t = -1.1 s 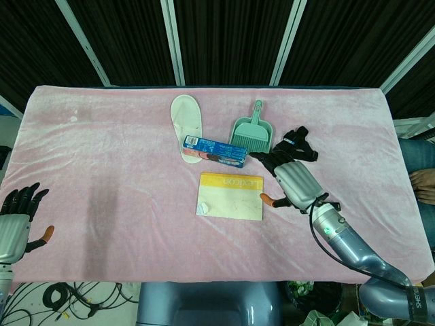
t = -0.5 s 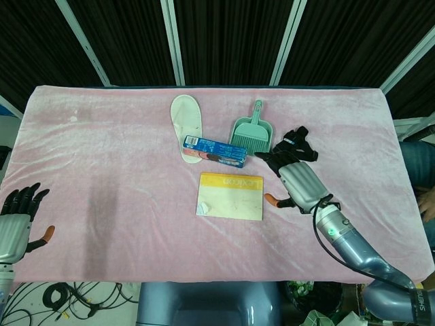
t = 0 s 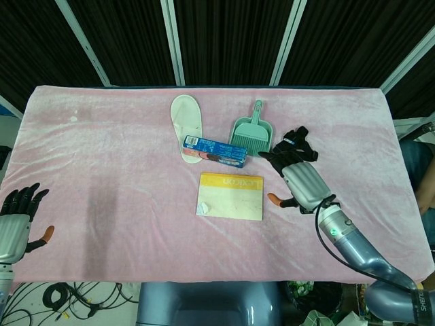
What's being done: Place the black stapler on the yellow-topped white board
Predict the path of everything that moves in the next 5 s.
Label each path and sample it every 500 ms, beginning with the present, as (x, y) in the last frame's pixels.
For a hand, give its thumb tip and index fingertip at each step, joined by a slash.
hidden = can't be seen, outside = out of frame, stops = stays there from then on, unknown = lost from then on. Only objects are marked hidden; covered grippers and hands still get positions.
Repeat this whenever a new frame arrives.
black stapler: (320, 208) (320, 208) (320, 208) (320, 208) (320, 207) (319, 205) (302, 200) (270, 196) (238, 194) (228, 192) (229, 193)
right robot hand: (268, 194)/(258, 153) (301, 200)/(294, 162) (322, 209)/(317, 179) (321, 212)/(317, 185) (319, 212)/(316, 191) (317, 210)/(315, 196) (300, 204)/(298, 192) (267, 199)/(266, 187) (234, 198)/(233, 186) (223, 196)/(222, 184) (225, 198)/(223, 183)

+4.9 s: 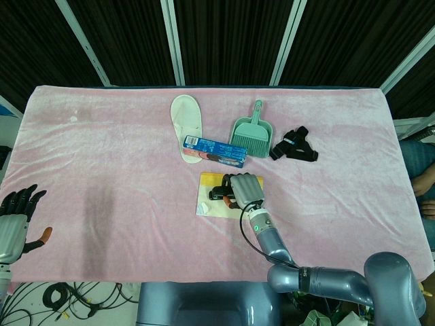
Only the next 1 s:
right robot hand: (224, 197)/(223, 185) (229, 204)/(224, 177) (257, 199)/(254, 163)

